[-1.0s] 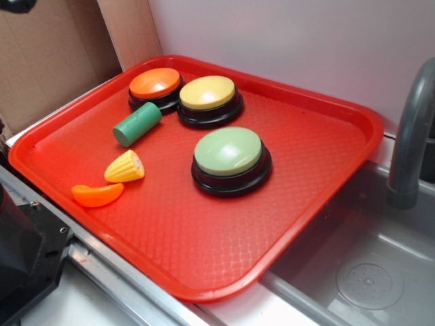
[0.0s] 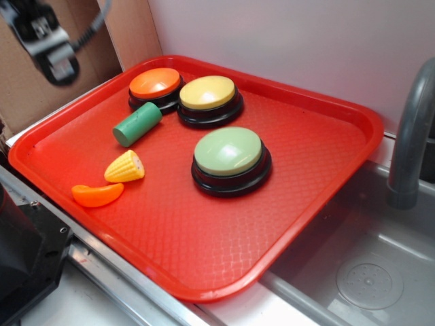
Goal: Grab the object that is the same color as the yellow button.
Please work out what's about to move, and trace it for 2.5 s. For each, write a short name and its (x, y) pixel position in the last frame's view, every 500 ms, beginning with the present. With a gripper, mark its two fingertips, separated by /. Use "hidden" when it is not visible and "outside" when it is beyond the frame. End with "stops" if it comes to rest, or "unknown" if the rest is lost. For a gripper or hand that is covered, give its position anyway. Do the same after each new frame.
yellow toy corn piece: (126, 168) (126, 168) (126, 168) hidden (124, 160) (109, 107)
robot's right gripper: (51, 59)/(74, 82) (93, 120)/(112, 150) (121, 154)/(140, 186) (132, 171)/(149, 197) (120, 158)/(140, 180) (97, 91)/(126, 104)

